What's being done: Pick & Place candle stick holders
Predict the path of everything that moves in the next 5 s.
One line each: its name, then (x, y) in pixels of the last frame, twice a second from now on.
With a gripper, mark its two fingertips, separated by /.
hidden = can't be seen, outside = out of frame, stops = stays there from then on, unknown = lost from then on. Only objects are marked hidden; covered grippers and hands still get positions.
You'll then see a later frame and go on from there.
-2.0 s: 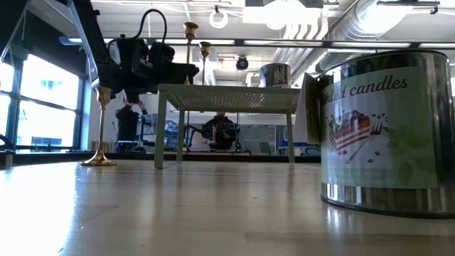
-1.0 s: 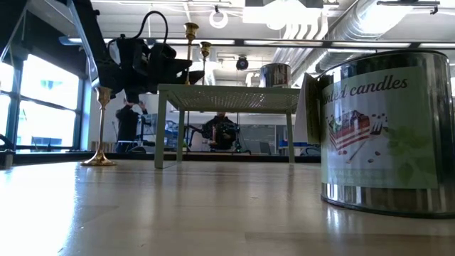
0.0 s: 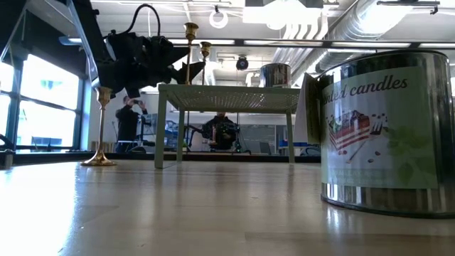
robot's left gripper: (205, 62)/(190, 49) (208, 53)/(192, 39) (211, 47)/(195, 33) (211, 39)/(194, 25) (203, 13)/outside outside outside outside outside outside outside

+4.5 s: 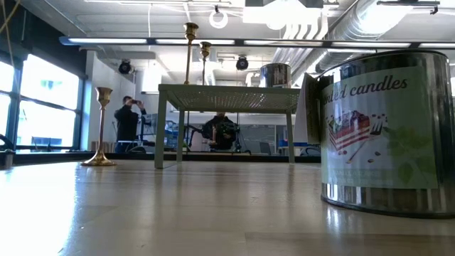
robot's left gripper: outside outside outside outside outside (61, 15)/outside outside outside outside outside outside

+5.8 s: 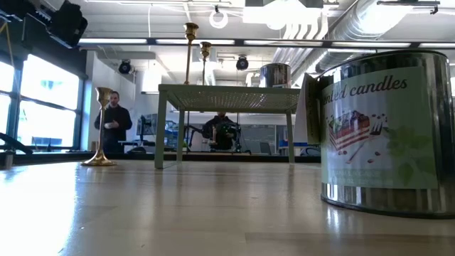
robot's left gripper: (79, 9)/outside (58, 40)/outside outside outside outside outside outside outside outside outside outside

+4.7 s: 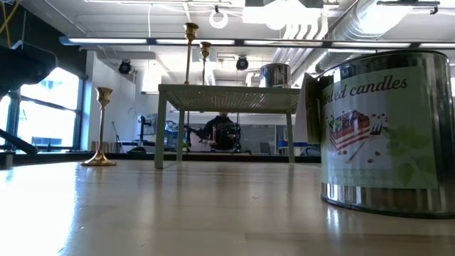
scented candle tin with green label: hidden hidden (6, 127) (7, 126) (37, 56) hidden hidden hidden hidden (240, 3) (241, 4)
robot's left gripper: outside outside (18, 109)/outside (2, 119)/outside (57, 66)/outside outside outside outside outside outside outside
robot's right gripper: outside outside outside outside outside outside outside outside outside outside outside/(227, 0)

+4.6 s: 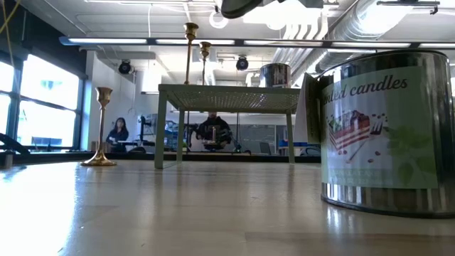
scented candle tin with green label: (240, 3) (241, 4) (244, 6) (249, 9) (295, 3) hidden hidden (366, 9) (338, 38) (318, 52) (309, 58)
robot's left gripper: outside outside outside outside outside outside outside (140, 19)/outside (139, 22)/outside (126, 10)/outside (134, 21)/outside
robot's right gripper: outside outside/(227, 1) outside/(228, 2) outside/(234, 8) outside/(285, 2) outside outside (341, 8)/(359, 16) (315, 53)/(336, 56) (290, 60)/(304, 68) (288, 68)/(300, 76)

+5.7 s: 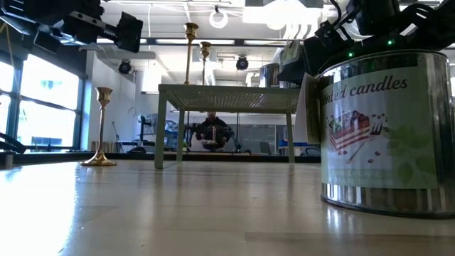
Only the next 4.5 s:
robot's right gripper: (277, 79)/(289, 87) (277, 79)/(289, 87) (277, 77)/(289, 87) (276, 77)/(288, 86) (276, 80)/(290, 92) (276, 79)/(290, 91) (276, 77)/(289, 91) (275, 74)/(288, 87) (274, 59)/(286, 72) (274, 46)/(285, 61)

